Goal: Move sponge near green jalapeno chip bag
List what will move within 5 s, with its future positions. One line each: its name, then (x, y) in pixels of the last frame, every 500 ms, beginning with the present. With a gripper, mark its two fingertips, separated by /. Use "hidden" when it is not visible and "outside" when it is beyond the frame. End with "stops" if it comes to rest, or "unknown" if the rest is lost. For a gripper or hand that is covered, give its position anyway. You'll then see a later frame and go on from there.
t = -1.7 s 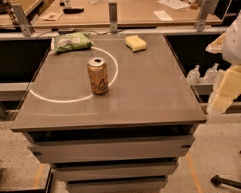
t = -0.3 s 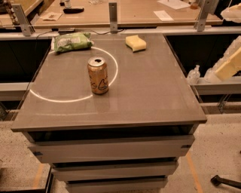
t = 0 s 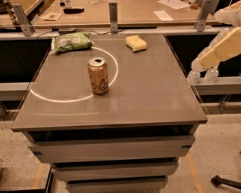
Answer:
robot gripper: (194, 67)/(216, 15) (178, 51)/(194, 28) (166, 47)/(179, 35) (157, 50)/(167, 41) (147, 53)/(156, 46) (140, 44)/(148, 40) (136, 40)/(143, 37) (133, 40)/(139, 36) (132, 43)/(137, 38) (131, 44)/(136, 39) (130, 46)/(134, 39)

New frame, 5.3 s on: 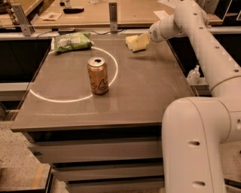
yellow sponge: (136, 43) (135, 43) (135, 43) (136, 42) (137, 41) (120, 37) (104, 34) (92, 36) (81, 38) (75, 42) (73, 46)
robot gripper: (129, 47)/(133, 40) (129, 49)/(133, 41) (132, 49)/(136, 42) (135, 50)/(139, 42) (137, 48)/(140, 41) (122, 45)/(125, 38) (108, 43)/(111, 35) (96, 45)/(99, 37) (84, 46)/(88, 38) (78, 50)/(82, 43) (76, 54)/(80, 46)

